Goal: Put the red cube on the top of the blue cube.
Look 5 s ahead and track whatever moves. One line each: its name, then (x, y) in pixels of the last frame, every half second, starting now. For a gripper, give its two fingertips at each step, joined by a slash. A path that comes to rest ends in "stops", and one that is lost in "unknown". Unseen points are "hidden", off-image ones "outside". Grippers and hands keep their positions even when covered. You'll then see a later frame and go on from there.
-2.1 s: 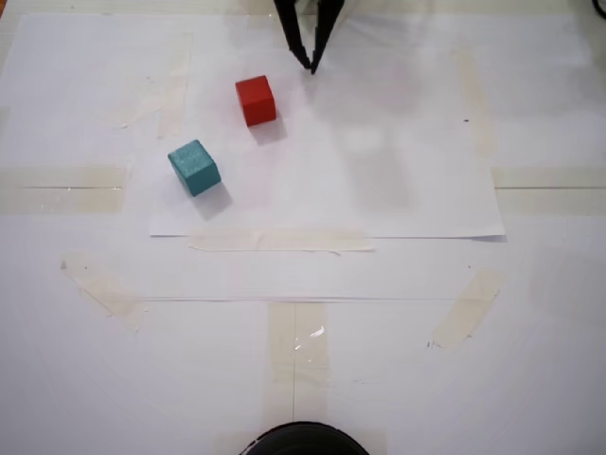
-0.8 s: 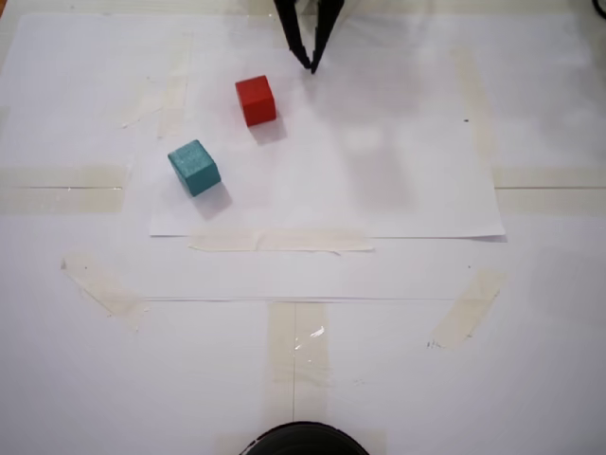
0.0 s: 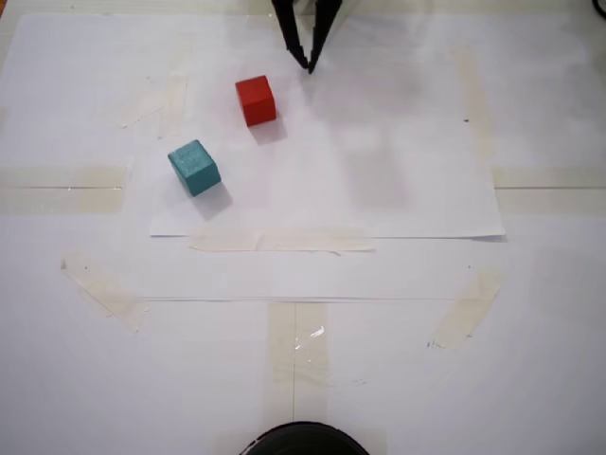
black robot gripper: (305, 66)/(311, 72) (282, 10)/(288, 17) (263, 25)/(270, 31) (245, 52)/(270, 49) (229, 84)/(282, 76) (205, 75)/(288, 65) (218, 106)/(294, 88) (220, 114)/(291, 98) (228, 117)/(283, 104) (237, 115)/(278, 105) (238, 112)/(276, 103)

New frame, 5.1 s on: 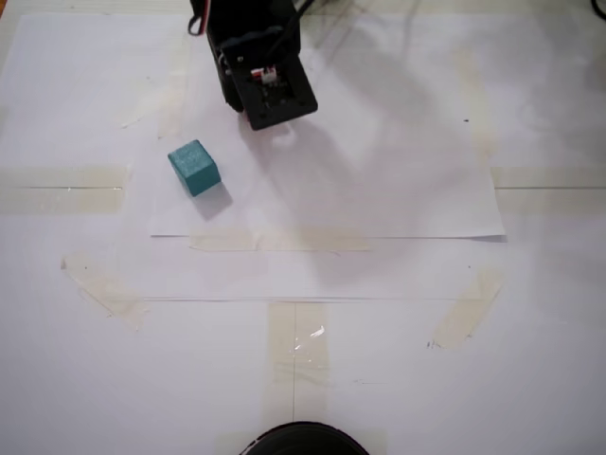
red cube: (256, 97) (237, 84) (208, 87) (185, 102) (180, 120) (185, 136) (189, 142) (191, 146) stops
black robot gripper: (239, 111)/(276, 102) (215, 97)/(257, 88) (185, 102)/(230, 91) (162, 118)/(207, 106) (160, 141)/(204, 123) (164, 158)/(208, 138) (167, 164)/(211, 143) (169, 169)/(213, 147) (172, 173)/(215, 150) (160, 172)/(215, 150) (145, 170)/(214, 149)

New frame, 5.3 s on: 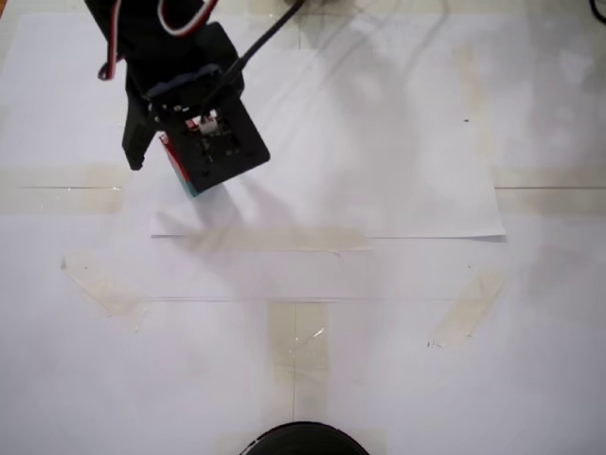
black robot gripper: (135, 169)/(213, 149) outside outside outside (315, 45)/(321, 51) (319, 54)/(324, 60) (322, 65)/(328, 71) stops

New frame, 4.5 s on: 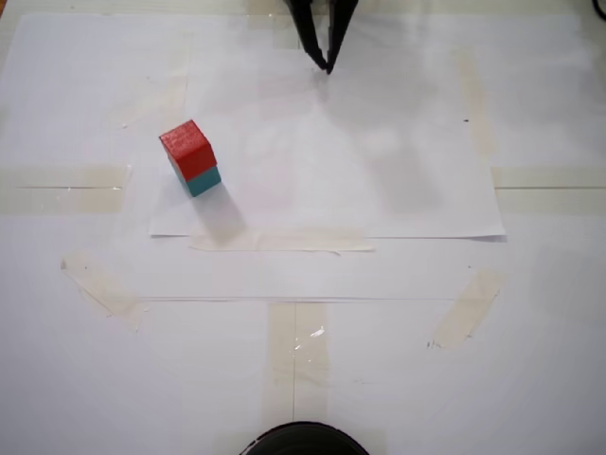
red cube: (187, 150) (187, 150) (187, 150) (187, 150) (187, 150) (237, 142) (315, 132) (320, 137) (325, 141) stops
teal blue cube: (194, 168) (194, 168) (194, 168) (194, 168) (194, 168) (194, 168) (198, 166) (205, 162) (212, 159) stops
black robot gripper: (323, 68)/(329, 74) (323, 68)/(329, 74) (323, 68)/(329, 74) (323, 68)/(329, 74) (323, 68)/(329, 74) (323, 68)/(329, 74) (319, 68)/(324, 74) (309, 67)/(314, 73) (299, 67)/(304, 72) (278, 60)/(287, 64) (281, 30)/(292, 36)

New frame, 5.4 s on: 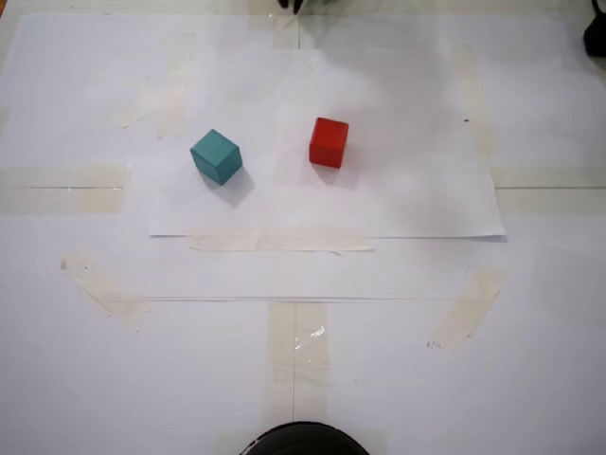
black robot gripper: (284, 7)/(295, 13) (303, 37)/(314, 42) (323, 68)/(333, 71) (341, 97)/(350, 99) (317, 110)/(330, 113) (282, 120)/(348, 118) (287, 129)/(354, 130) (292, 138)/(359, 141) (294, 144)/(355, 149) (300, 148)/(351, 153) (296, 143)/(341, 148)

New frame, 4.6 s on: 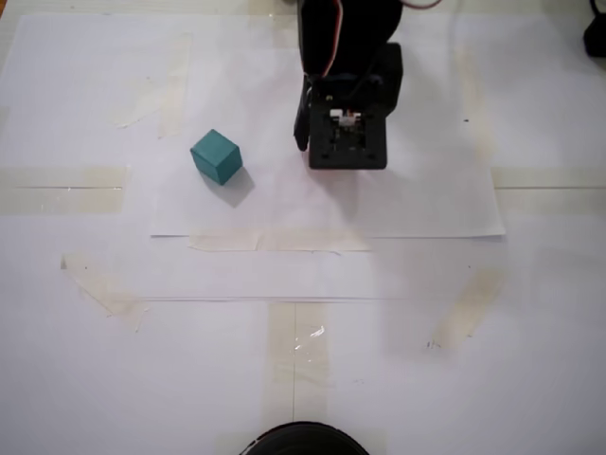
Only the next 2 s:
red cube: hidden hidden (298, 123) (260, 105) (239, 107)
black robot gripper: (302, 149)/(349, 154) (294, 141)/(337, 145) (277, 130)/(319, 134) (238, 115)/(282, 118) (215, 117)/(261, 120)

